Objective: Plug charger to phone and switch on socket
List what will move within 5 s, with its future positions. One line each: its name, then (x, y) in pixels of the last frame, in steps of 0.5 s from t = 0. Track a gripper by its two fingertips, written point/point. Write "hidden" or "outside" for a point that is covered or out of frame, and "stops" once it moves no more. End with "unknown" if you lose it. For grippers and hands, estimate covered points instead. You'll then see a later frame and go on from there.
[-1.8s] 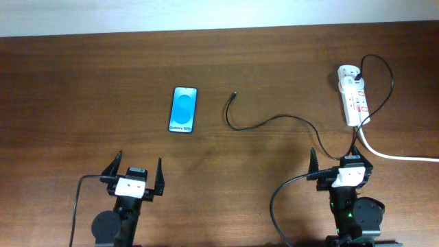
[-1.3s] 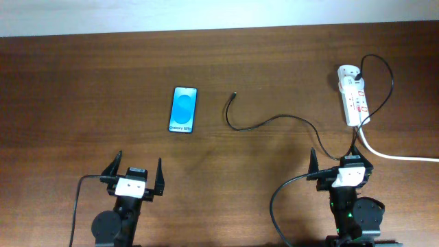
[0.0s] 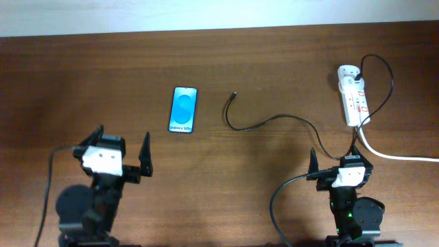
blue-screen smartphone: (183, 110) (183, 110) (183, 110) (183, 110) (183, 110) (182, 110) (181, 109) (181, 101) (182, 93) (185, 93) (185, 89)
robot's left gripper: (102, 128)/(145, 133) (108, 69)/(148, 74) (151, 79)/(181, 82) (171, 93)/(201, 95) (171, 105)/(199, 105) (171, 105)/(197, 106) (172, 109)/(193, 110) (170, 92)/(192, 93) (170, 90)/(193, 91) (181, 97)/(203, 91) (185, 91)/(199, 75)
robot's right gripper: (314, 148)/(351, 146) (314, 148)/(351, 146) (314, 148)/(351, 146) (314, 148)/(351, 146) (314, 148)/(351, 146) (314, 148)/(351, 146) (314, 148)/(351, 146) (314, 148)/(351, 146) (314, 148)/(351, 146) (314, 148)/(351, 146) (301, 151)/(334, 145)

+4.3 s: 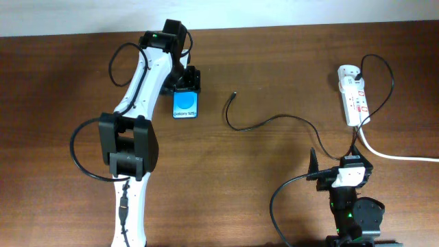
blue-screen smartphone: (185, 95) (185, 90) (185, 86) (185, 82) (197, 77) (209, 85) (219, 91) (223, 93) (223, 93) (247, 75) (270, 58)
robot's left gripper: (175, 94)/(198, 92) (181, 95)/(198, 82) (182, 88)/(194, 71) (183, 91)/(194, 71) (203, 79)/(204, 53) (205, 97)/(214, 74) (217, 103)/(227, 81) (223, 105)/(235, 83) (223, 105)/(234, 83) (221, 108)/(236, 79) (231, 58)/(236, 35)
robot's right gripper: (314, 148)/(351, 146) (309, 149)/(347, 144) (295, 121)/(324, 115) (268, 89)/(286, 92) (264, 85)/(284, 93) (245, 86)/(268, 92) (227, 96)/(242, 103) (226, 98)/(234, 102) (230, 100)/(230, 100) (230, 99)/(231, 99) (271, 61)/(271, 61)

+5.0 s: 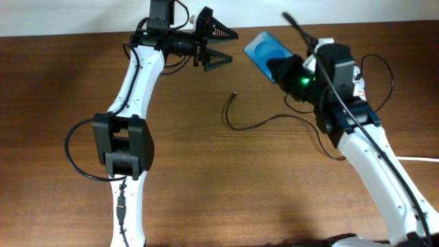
blue-screen smartphone: (270, 58) (246, 54) (246, 48) (246, 37) (245, 34) (200, 40) (187, 42) (179, 43) (179, 43) (182, 44) (200, 48)
robot's left gripper: (231, 58)/(236, 35) (231, 58)/(236, 34) (233, 39)/(236, 17) (244, 32)/(246, 17) (245, 24)/(245, 23) (199, 33)/(199, 33) (180, 35)/(180, 34) (179, 36)/(179, 35) (179, 36)/(179, 35) (179, 37)/(179, 36) (198, 40)/(198, 39)
robot's right gripper: (271, 61)/(271, 61) (243, 57)/(243, 57) (241, 52)/(241, 52) (240, 44)/(240, 44) (239, 37)/(240, 41) (223, 52)/(242, 71) (241, 87)/(255, 95) (227, 98)/(235, 103) (224, 98)/(228, 100) (235, 94)/(235, 94) (255, 82)/(256, 82)

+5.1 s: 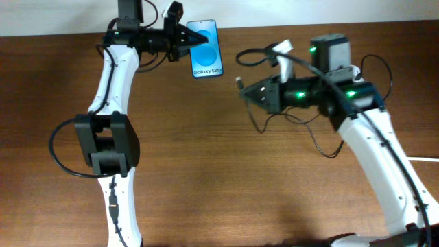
blue-screen smartphone: (205, 49) (217, 49) (221, 48) (221, 47) (220, 47) (221, 47) (223, 48) (224, 48) (225, 49) (227, 49) (219, 69)
black charger cable: (312, 126) (305, 129) (305, 129) (303, 129) stops
robot's left gripper: (205, 40)/(205, 40) (219, 40)/(219, 39) (222, 39)/(222, 38) (222, 39)/(222, 38) (222, 39)/(222, 38) (224, 39)/(224, 39) (224, 39)/(224, 39) (224, 39)/(224, 39) (227, 40)/(227, 39) (228, 39)/(228, 39) (217, 39)/(217, 39)
robot's right gripper: (243, 93)/(243, 93) (225, 98)/(225, 98) (224, 93)/(224, 93) (218, 93)/(219, 93) (222, 91)/(222, 91) (223, 85)/(223, 85) (221, 94)/(222, 94) (226, 91)/(227, 91) (227, 89)/(227, 89) (230, 86)/(230, 87) (232, 80)/(242, 86)

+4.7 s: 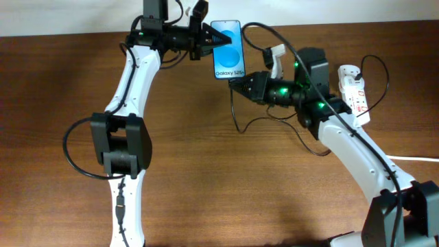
blue-screen smartphone: (228, 49) (213, 81) (200, 106) (200, 108) stops
black charger cable: (303, 128) (299, 132) (295, 136) stops
robot's left gripper: (229, 41)/(230, 40) (218, 65)/(218, 65) (200, 100)/(201, 100) (199, 102)/(204, 101) (190, 107)/(200, 105) (173, 94)/(191, 91) (131, 62)/(159, 54) stops
robot's right gripper: (232, 84)/(234, 85) (242, 86)/(253, 94) (245, 99)/(258, 105) (243, 102)/(257, 108) (243, 102)/(258, 108) (245, 106)/(260, 111) (252, 113)/(268, 118) (256, 120)/(274, 124) (340, 80)/(362, 91) outside (378, 82)/(392, 97)

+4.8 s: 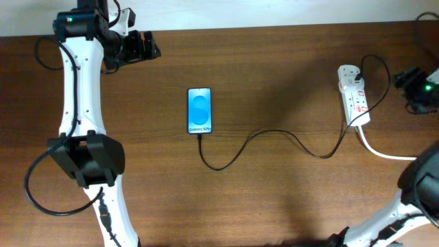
robot's left gripper: (131, 63)/(159, 54) (131, 63)/(159, 54) (131, 63)/(159, 54) (130, 63)/(159, 54) (130, 63)/(159, 54) (130, 63)/(159, 54) (130, 63)/(159, 54) (130, 62)/(159, 54) (130, 63)/(159, 54) (130, 63)/(159, 54) (123, 87)/(155, 84)
robot's right gripper: (394, 78)/(407, 94) (365, 91)/(379, 105) (361, 92)/(377, 105) (359, 95)/(376, 107) (427, 59)/outside (335, 74)/(372, 77) (335, 74)/(372, 77) (326, 83)/(370, 78) (306, 147)/(344, 141) (302, 151)/(337, 145) (302, 151)/(337, 145)

